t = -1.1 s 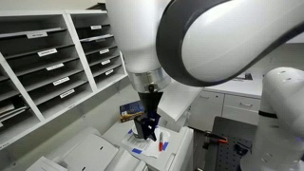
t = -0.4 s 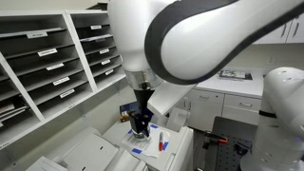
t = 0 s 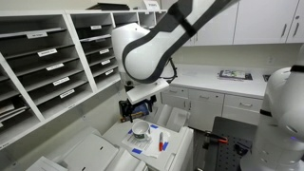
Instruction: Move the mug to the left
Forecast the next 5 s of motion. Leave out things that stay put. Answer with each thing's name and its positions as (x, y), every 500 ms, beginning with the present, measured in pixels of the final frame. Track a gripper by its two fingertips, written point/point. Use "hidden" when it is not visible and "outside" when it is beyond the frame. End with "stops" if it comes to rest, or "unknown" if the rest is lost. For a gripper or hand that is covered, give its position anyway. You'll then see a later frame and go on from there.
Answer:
white mug with green logo: (141, 131) (141, 131) (141, 131) (141, 131) (141, 131) (141, 131) (141, 131) (139, 131) (136, 131) (136, 136) (139, 139)
gripper: (149, 111)/(132, 121) (142, 115)/(128, 121) (149, 116)/(136, 121) (149, 116)/(135, 122) (151, 118)/(138, 121) (151, 124)/(139, 128) (150, 125)/(139, 129) (148, 127)/(144, 129) (145, 127)/(144, 128) (145, 132)/(144, 133) (149, 134)/(148, 134)

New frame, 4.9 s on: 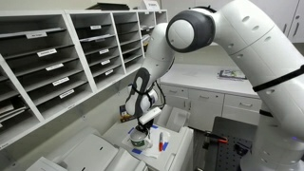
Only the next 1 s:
white mug with green logo: (139, 138) (142, 144) (143, 146)
gripper: (149, 133)/(147, 134) (151, 138)/(150, 139) (151, 139)/(150, 140)

